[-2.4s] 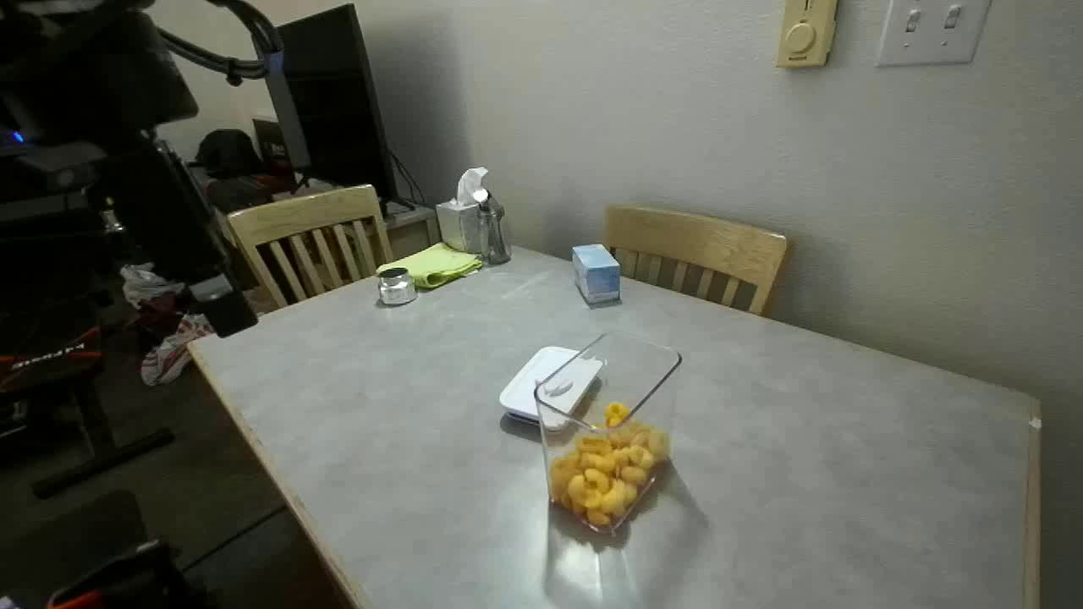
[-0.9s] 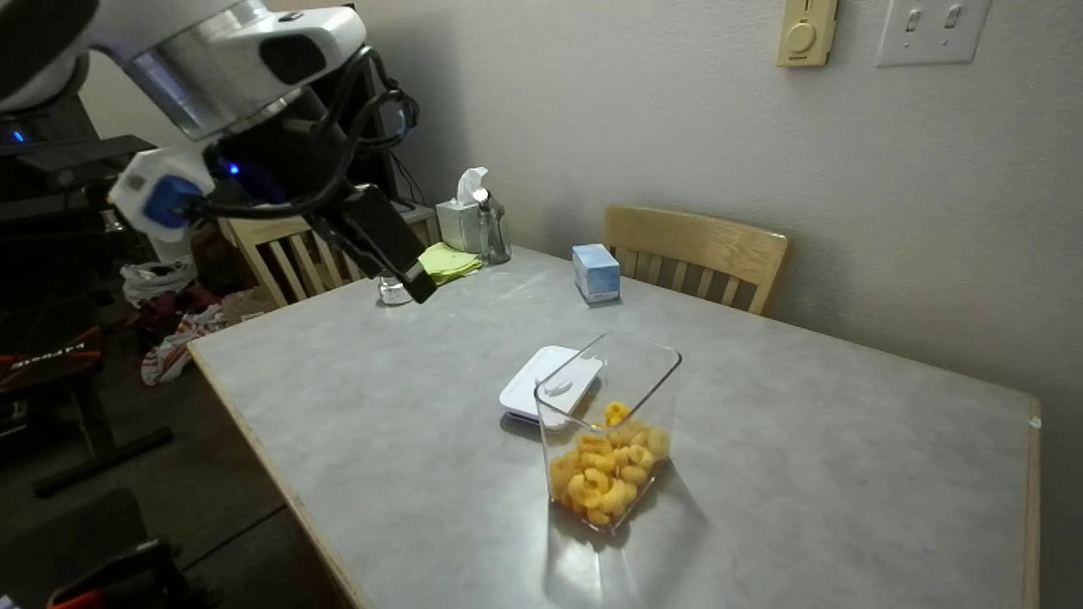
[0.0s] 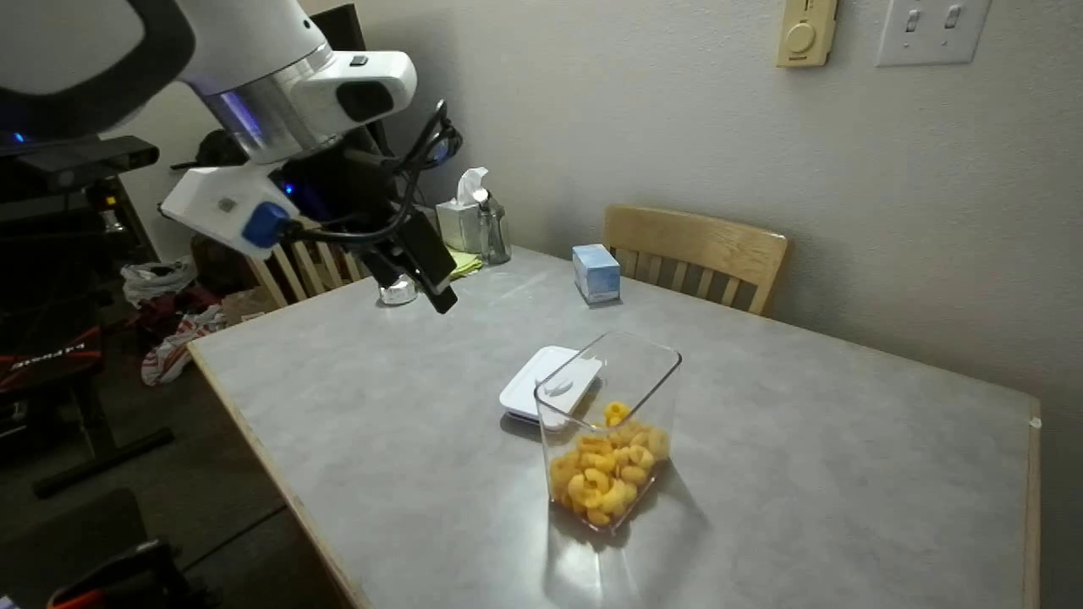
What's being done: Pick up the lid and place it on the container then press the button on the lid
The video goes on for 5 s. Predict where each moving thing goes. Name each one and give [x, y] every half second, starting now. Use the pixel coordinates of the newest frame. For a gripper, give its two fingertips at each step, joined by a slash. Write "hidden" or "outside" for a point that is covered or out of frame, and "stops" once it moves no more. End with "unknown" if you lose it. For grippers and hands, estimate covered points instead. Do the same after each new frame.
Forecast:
gripper: [446, 302]/[392, 282] [497, 273]/[431, 265] [525, 296]/[457, 293] [532, 325]/[467, 318] [566, 332]/[505, 330] [577, 327]/[518, 325] [571, 323]/[512, 326] [582, 349]/[525, 351] [577, 360]/[523, 356] [579, 360]/[526, 353] [568, 387]/[520, 375]

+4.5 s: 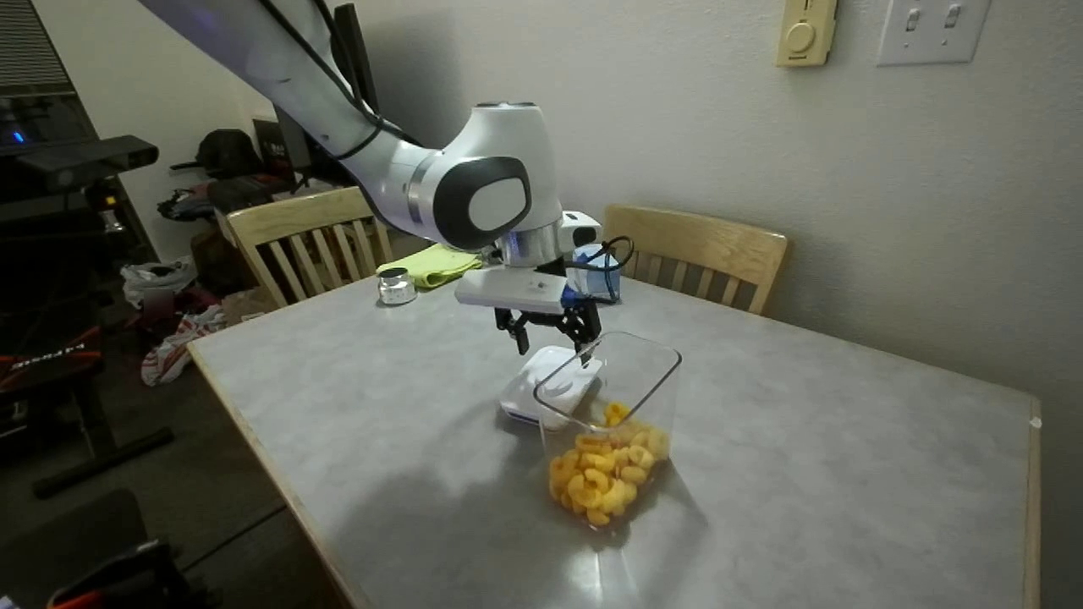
white lid with push button: [552, 386] [552, 386] [552, 386] [552, 386] [552, 386] [552, 384] [556, 380] [568, 323] [585, 247] [602, 241] [583, 300]
gripper: [579, 359]/[526, 352] [569, 385]/[520, 374] [558, 394]/[526, 385] [569, 383]/[516, 370] [575, 377]/[522, 365] [574, 379]/[531, 369] [571, 375]/[541, 368] [586, 324]/[555, 321] [602, 225]/[569, 229] [627, 219]/[592, 222] [605, 285]/[569, 282]

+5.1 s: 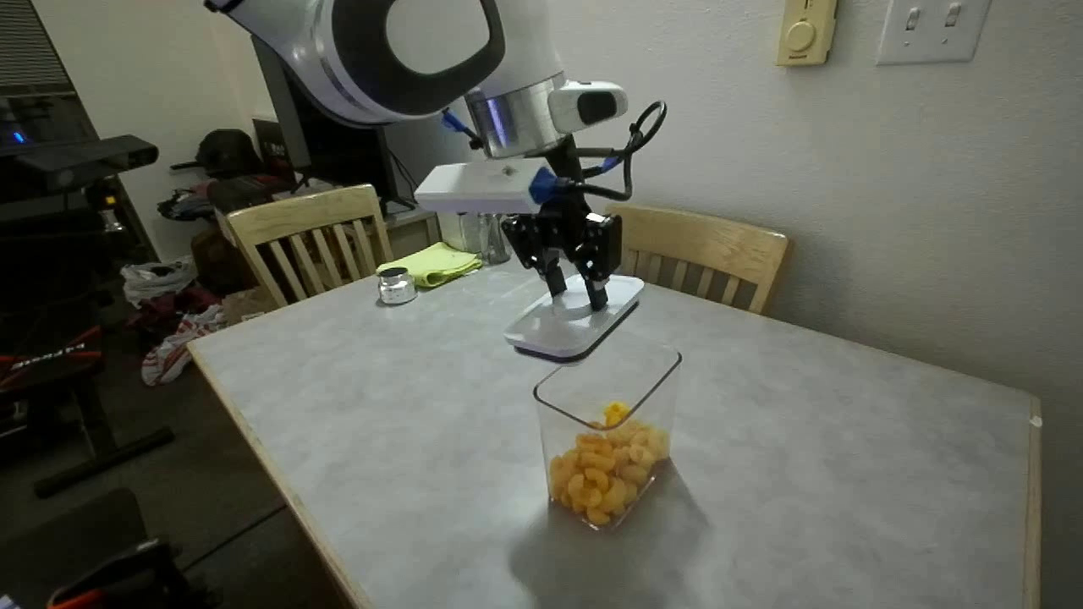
white lid with push button: [575, 318] [578, 365] [595, 363] [595, 356] [608, 369] stops
gripper: [599, 304]/[563, 299] [603, 354]/[567, 341] [624, 349]/[585, 335] [622, 345]/[584, 330] [636, 352]/[596, 338] [642, 365]/[602, 349] [634, 367]/[595, 351] [653, 352]/[586, 334] [646, 343]/[599, 330] [616, 350]/[609, 347] [610, 353]/[609, 353]

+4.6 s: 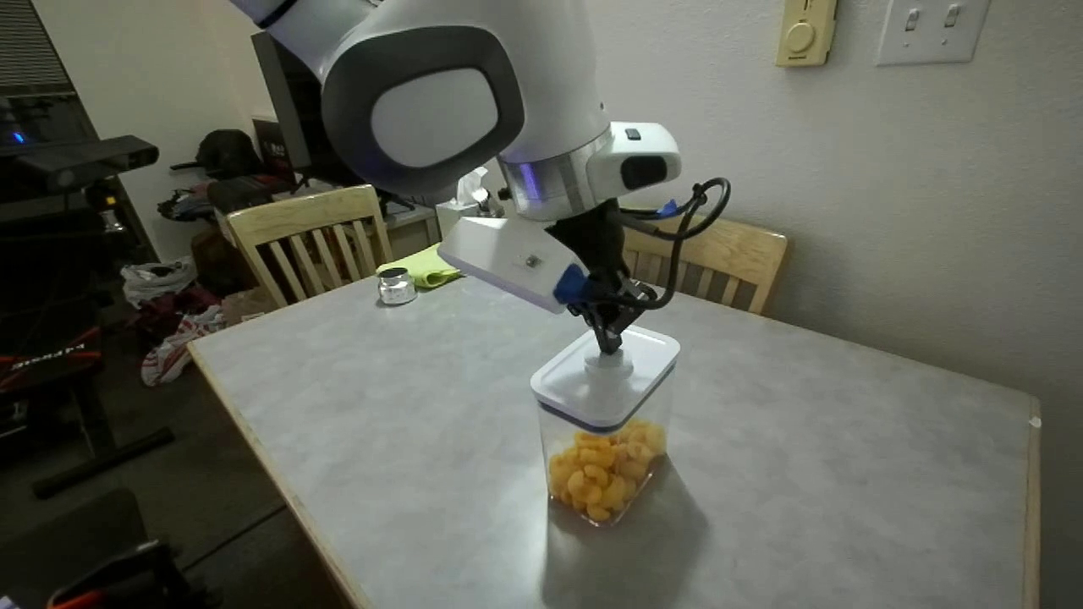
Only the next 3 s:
gripper: [612, 349]/[611, 348] [610, 357]/[609, 357] [612, 360]/[612, 359] [609, 319]/[609, 319] [570, 288]/[561, 285] [570, 295]/[526, 279] [563, 295]/[501, 274]

